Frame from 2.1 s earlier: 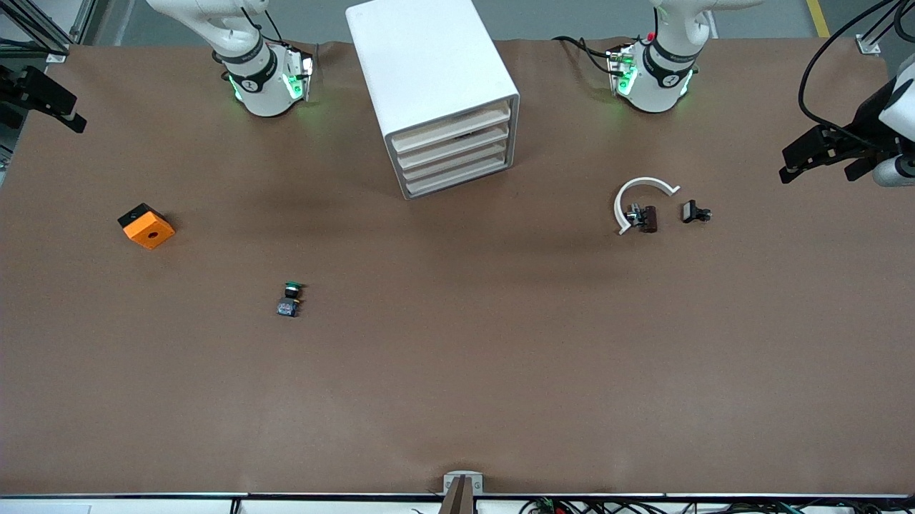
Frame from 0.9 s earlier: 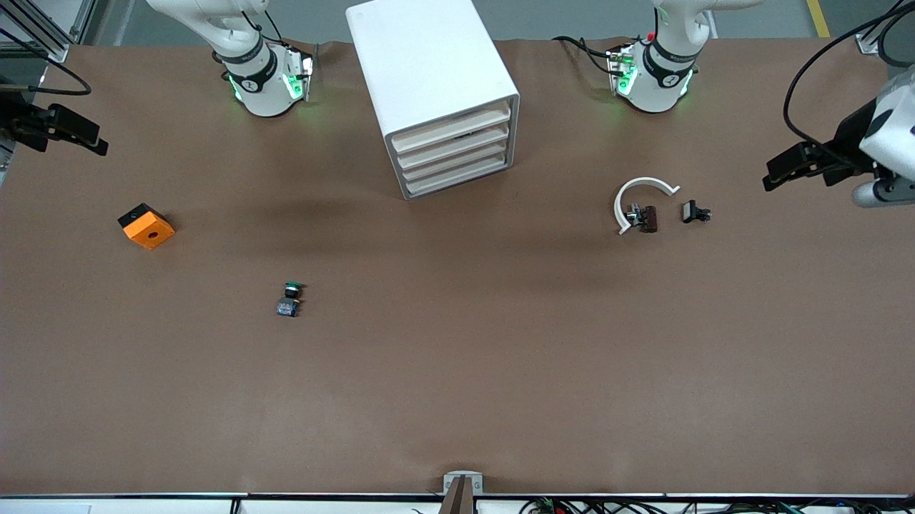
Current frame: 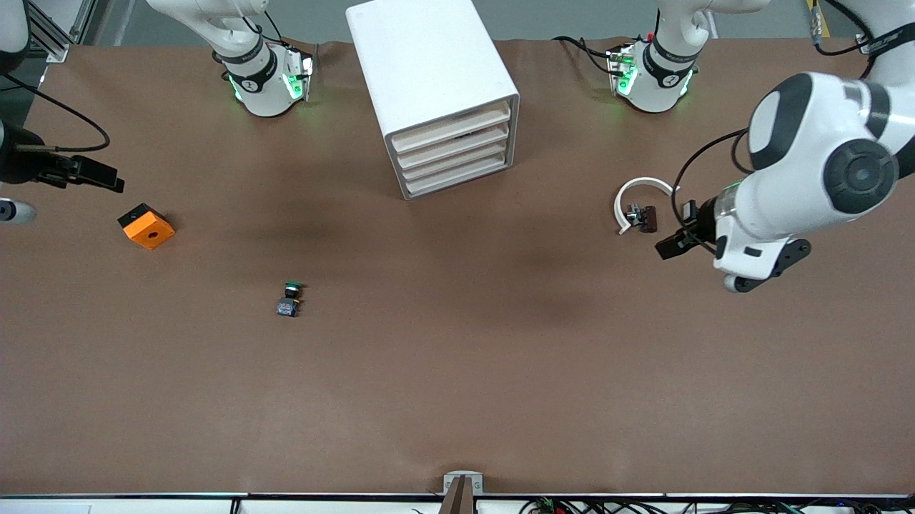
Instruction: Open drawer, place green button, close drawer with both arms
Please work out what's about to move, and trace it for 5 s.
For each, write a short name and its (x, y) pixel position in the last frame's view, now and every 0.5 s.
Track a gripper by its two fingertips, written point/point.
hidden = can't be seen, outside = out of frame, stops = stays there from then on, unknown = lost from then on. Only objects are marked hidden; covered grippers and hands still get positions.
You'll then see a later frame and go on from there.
robot's left gripper: (662, 247)/(703, 222) (623, 259)/(656, 227) (597, 264)/(621, 226) (573, 252)/(589, 212) (565, 233)/(574, 192) (562, 225)/(570, 187) (545, 213)/(554, 178) (524, 202)/(536, 170) (515, 200)/(527, 168) (502, 196)/(514, 167) (498, 193)/(507, 168)
robot's right gripper: (67, 182)/(120, 186) (71, 188)/(122, 192) (121, 210)/(168, 216) (200, 242)/(242, 250) (248, 273)/(286, 279) (269, 287)/(304, 293) (272, 302)/(307, 309) (264, 307)/(298, 313) (276, 309)/(291, 313) stops

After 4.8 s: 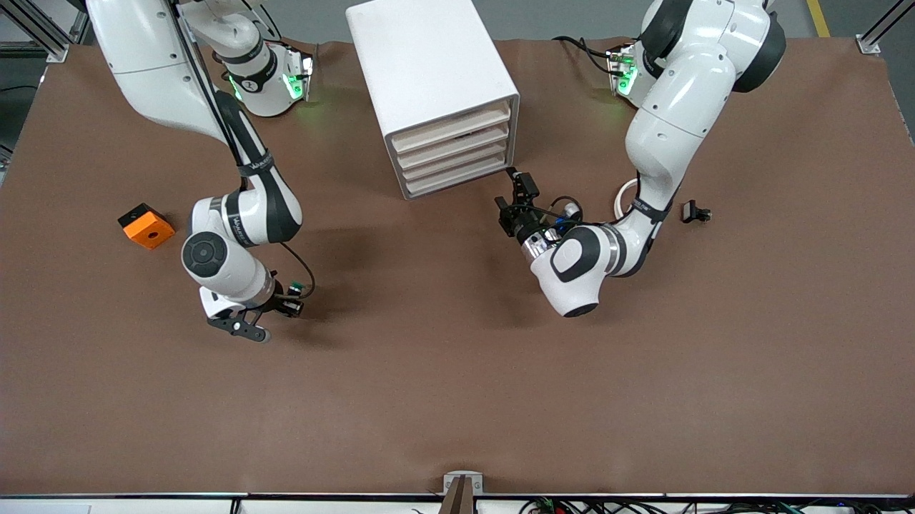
green push button: (293, 298) (299, 295) (287, 274) (258, 229) (253, 196) (268, 186) (287, 184) (297, 183) stops
white drawer: (448, 143) (448, 143) (448, 143) (448, 143) (448, 143) (448, 143) (448, 143) (448, 143) (448, 145) (452, 153) (458, 165)
robot's left gripper: (497, 195)/(508, 168) (501, 185)/(508, 162) (501, 177)/(504, 161) (496, 174)/(499, 162) (490, 167)/(492, 155) (485, 161)/(487, 150) (480, 152)/(480, 146) (480, 151)/(480, 148) (480, 152)/(480, 149) (488, 167)/(488, 164) (496, 183)/(497, 180)
robot's right gripper: (278, 308)/(293, 313) (286, 306)/(301, 313) (273, 287)/(289, 296) (239, 236)/(257, 246) (227, 201)/(244, 214) (262, 192)/(279, 206) (274, 189)/(290, 204) stops

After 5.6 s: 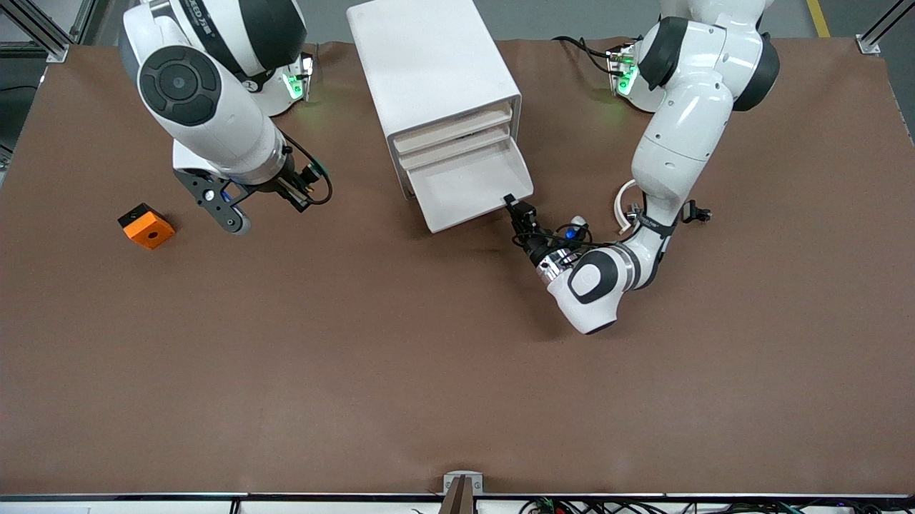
green push button: (309, 177) (316, 180) (322, 184) (354, 180) (427, 170) (462, 174) (484, 190) stops
robot's left gripper: (506, 199)/(506, 196) (510, 205)/(510, 202) (525, 220)/(525, 204) (528, 225)/(530, 201) (538, 222)/(542, 193) (561, 228)/(570, 195) (598, 259)/(616, 224) (657, 285)/(681, 249) (690, 292)/(722, 260) (703, 279)/(741, 262) (688, 280)/(727, 272)
robot's right gripper: (287, 183)/(302, 199) (293, 186)/(308, 202) (299, 190)/(313, 206) (335, 185)/(348, 201) (404, 171)/(414, 188) (441, 175)/(448, 191) (465, 190)/(471, 206) (472, 187)/(477, 202) stops

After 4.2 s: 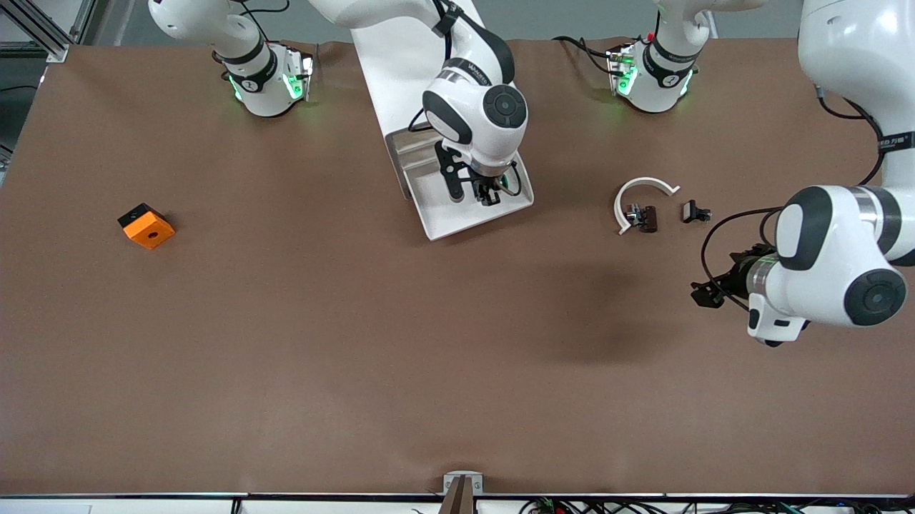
robot's left gripper: (696, 286)/(731, 259) (699, 277)/(739, 264) (682, 279)/(721, 271) (674, 283)/(714, 272) (618, 283)/(656, 269) (565, 268)/(603, 254) (529, 261)/(566, 247) (504, 253)/(541, 242) (477, 246)/(514, 237) (463, 233)/(499, 226) (454, 224)/(490, 216)
robot's right gripper: (475, 183)/(480, 198) (474, 186)/(480, 201) (477, 188)/(482, 203) (476, 182)/(486, 205) (466, 177)/(485, 210) (433, 186)/(464, 217) (315, 217)/(360, 242) (219, 237)/(273, 251) (121, 237)/(180, 244) (64, 224)/(122, 228) (34, 215)/(90, 218)

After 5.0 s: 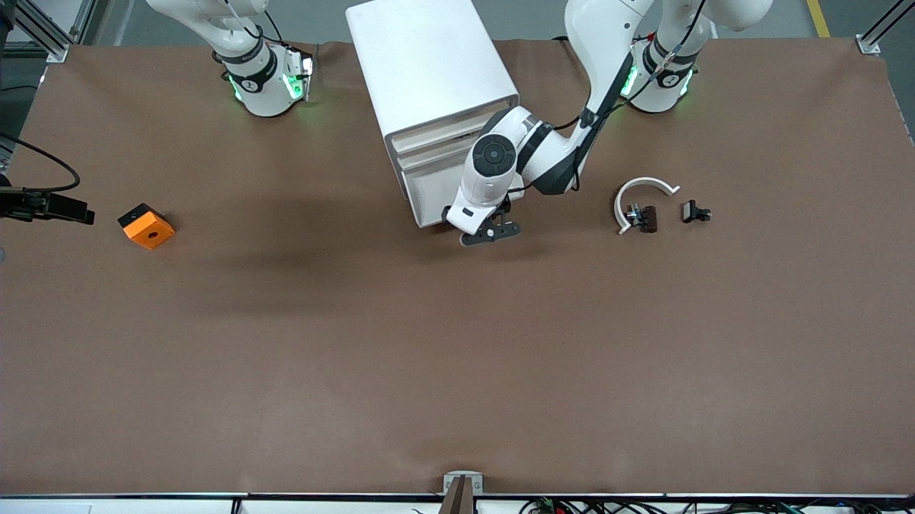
white drawer: (460, 176) (457, 166) (454, 157) (451, 150) (448, 145) stops
robot's left gripper: (454, 223)/(489, 215) (448, 215)/(481, 204) (441, 205)/(474, 192) (434, 195)/(467, 182) (430, 185)/(463, 172) (428, 183)/(461, 170) (433, 191)/(466, 177) (459, 232)/(492, 215) (517, 279)/(552, 263) (616, 306)/(655, 295) (728, 279)/(772, 272)
robot's right gripper: (34, 215)/(90, 218) (18, 211)/(78, 214) outside/(56, 187) outside/(57, 176) outside/(56, 165) (5, 152)/(66, 153) (10, 151)/(70, 152) (5, 146)/(66, 147) outside/(61, 141) stops

